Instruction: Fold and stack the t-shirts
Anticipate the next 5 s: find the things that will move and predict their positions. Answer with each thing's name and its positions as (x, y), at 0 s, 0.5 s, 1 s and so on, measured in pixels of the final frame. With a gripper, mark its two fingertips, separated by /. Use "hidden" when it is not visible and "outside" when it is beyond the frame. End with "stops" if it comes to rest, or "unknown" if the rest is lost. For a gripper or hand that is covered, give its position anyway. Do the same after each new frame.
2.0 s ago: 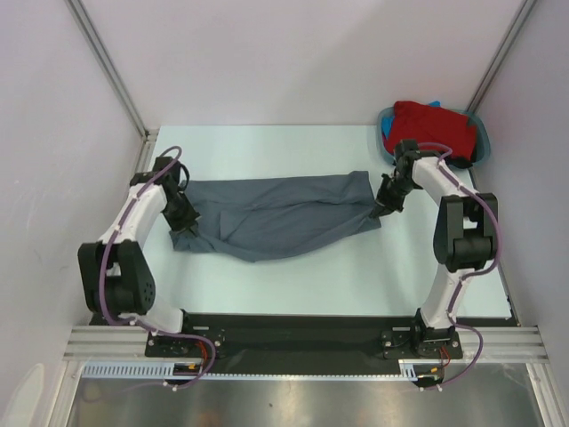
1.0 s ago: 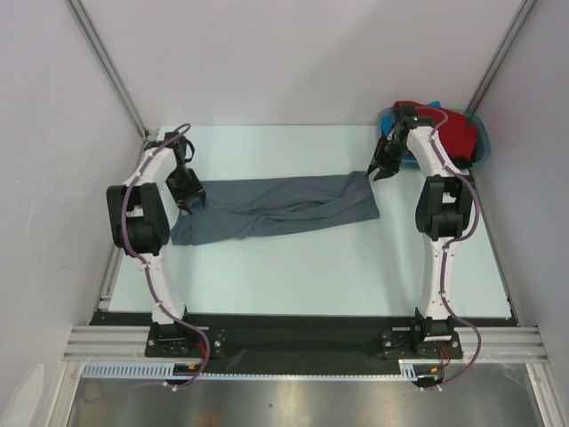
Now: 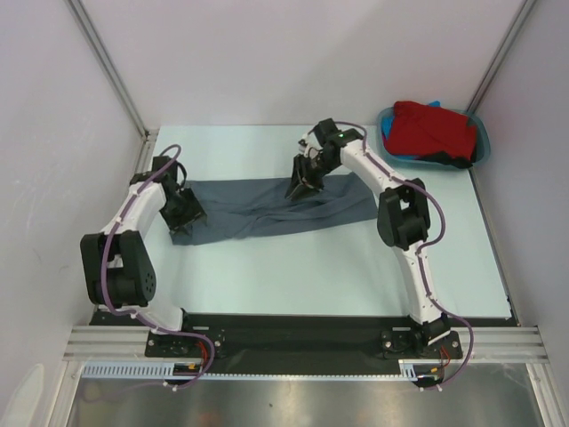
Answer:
robot's left gripper: (190, 235)/(205, 225) (193, 240)/(207, 227) (186, 240)/(199, 226) (184, 239)/(196, 226) (189, 236)/(198, 226) (195, 233)/(197, 231) (197, 231)/(197, 231) (197, 220)/(197, 220) (197, 210)/(197, 210) (196, 195)/(197, 194) (192, 184)/(196, 176)
robot's right gripper: (286, 199)/(291, 202) (258, 204)/(265, 208) (251, 216)/(258, 221) (246, 223)/(254, 227) (245, 224)/(251, 227) (243, 228)/(247, 230) (245, 229)/(245, 229) (241, 216)/(241, 216) (240, 204)/(240, 204) (248, 185)/(250, 189) (259, 173)/(267, 188)

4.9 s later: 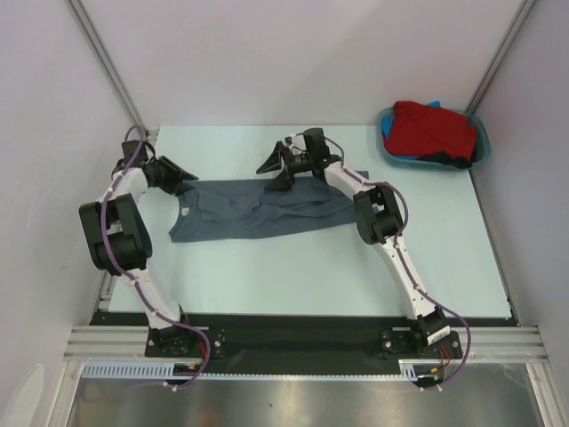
robot's left gripper: (193, 186)/(196, 179) (200, 199)/(204, 194) (200, 223)/(204, 218) (199, 218)/(204, 213) (205, 215)/(206, 214) (206, 211)/(206, 210) (205, 193)/(205, 193) (206, 191)/(206, 191) (215, 160)/(216, 156) (226, 169)/(230, 145) (223, 209)/(234, 186)
robot's right gripper: (257, 174)/(264, 189) (289, 174)/(306, 180) (295, 157)/(314, 163) (296, 156)/(315, 162) (295, 157)/(314, 163) (294, 158)/(313, 164) (296, 160)/(315, 166) (296, 160)/(315, 166) (301, 163)/(320, 169) (310, 164)/(330, 170) (342, 178)/(363, 183)

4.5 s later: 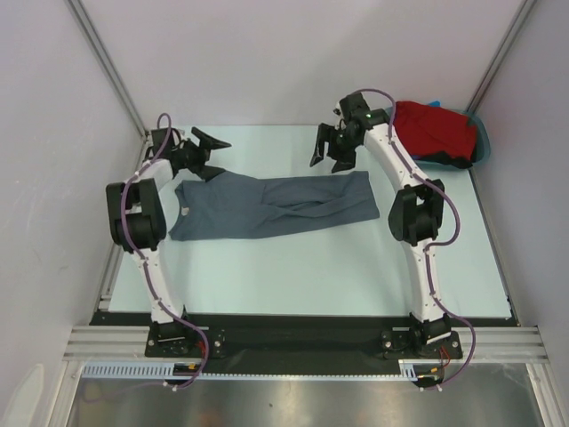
grey-blue t-shirt: (272, 206) (272, 205) (272, 205) (272, 204) (271, 208) (265, 223) (289, 228) stops
robot's left gripper: (225, 169)/(230, 146) (223, 212)/(235, 189) (223, 209)/(234, 187) (223, 207)/(235, 184) (214, 204)/(228, 182) (219, 188)/(233, 168) (268, 177)/(282, 161) (271, 172)/(286, 157) (251, 155)/(270, 140) (271, 174)/(271, 174) (255, 186)/(255, 186)
robot's right gripper: (313, 165)/(333, 171) (342, 179)/(363, 184) (339, 190)/(359, 193) (340, 198)/(362, 200) (341, 222)/(364, 223) (322, 267)/(347, 263) (299, 273)/(323, 263) (318, 229)/(344, 224) (333, 221)/(333, 221) (327, 226)/(327, 226) (317, 232)/(317, 232)

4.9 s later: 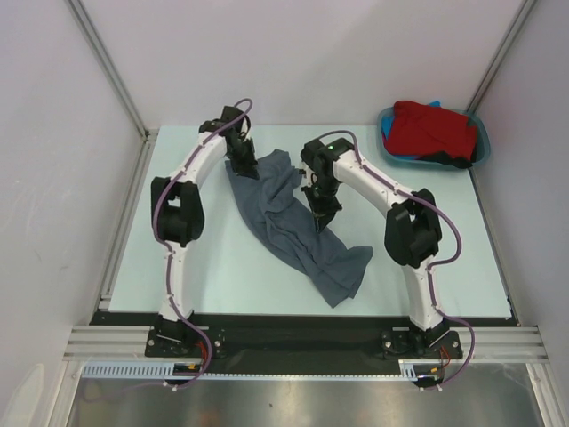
robot's left gripper: (259, 178)/(259, 178) (251, 189)/(251, 189) (254, 185)/(254, 185) (268, 169)/(268, 169) (281, 160)/(281, 160) (287, 158)/(287, 158) (256, 125)/(262, 122) (250, 163)/(255, 161) (255, 156)/(262, 153) (254, 168)/(260, 165) (255, 173)/(256, 172)
robot's right gripper: (319, 231)/(319, 231) (311, 243)/(311, 243) (319, 262)/(319, 262) (302, 274)/(302, 274) (273, 277)/(273, 277) (264, 271)/(264, 271) (300, 197)/(314, 195) (315, 178)/(331, 181) (315, 177)/(331, 181) (321, 174)/(338, 178) (320, 174)/(338, 178)

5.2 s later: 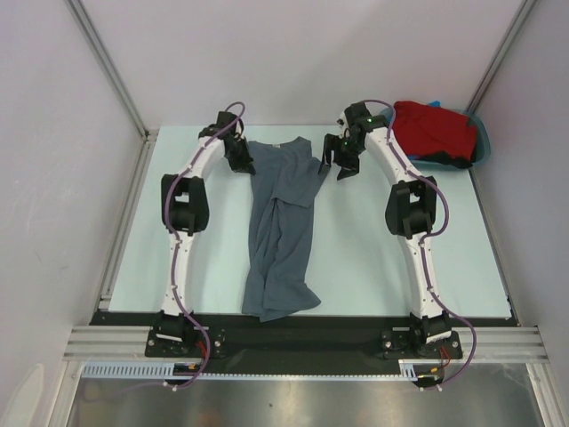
robot's left gripper: (254, 173)/(254, 173) (241, 171)/(241, 171) (225, 173)/(239, 165) (225, 167)/(243, 157) (224, 165)/(243, 154) (225, 167)/(243, 156) (224, 169)/(242, 158) (221, 169)/(241, 155) (222, 167)/(242, 153) (227, 177)/(247, 163) (221, 227)/(245, 214)
robot's right gripper: (320, 174)/(338, 178) (319, 174)/(337, 179) (317, 171)/(333, 177) (312, 175)/(324, 181) (311, 169)/(319, 175) (316, 174)/(316, 174) (302, 176)/(302, 176) (287, 174)/(300, 179) (293, 166)/(307, 171) (301, 173)/(314, 178) (325, 200)/(344, 204)

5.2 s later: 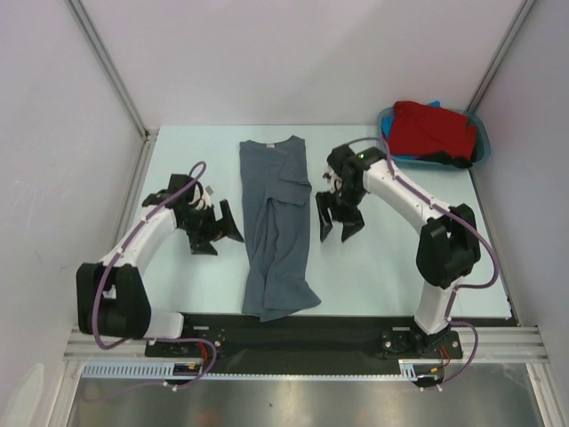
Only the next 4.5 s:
robot's left gripper: (218, 252)/(242, 240) (219, 281)/(242, 269) (230, 277)/(250, 265) (239, 296)/(262, 284) (246, 294)/(268, 282) (254, 295)/(271, 286) (263, 293)/(263, 293) (276, 294)/(276, 294) (275, 297)/(276, 297) (275, 298)/(275, 298)
robot's right gripper: (323, 239)/(342, 239) (322, 277)/(343, 277) (302, 277)/(320, 276) (300, 289)/(318, 286) (298, 298)/(315, 294) (302, 296)/(313, 294) (319, 298)/(323, 297) (318, 297)/(331, 294) (307, 293)/(318, 290) (317, 295)/(317, 295)

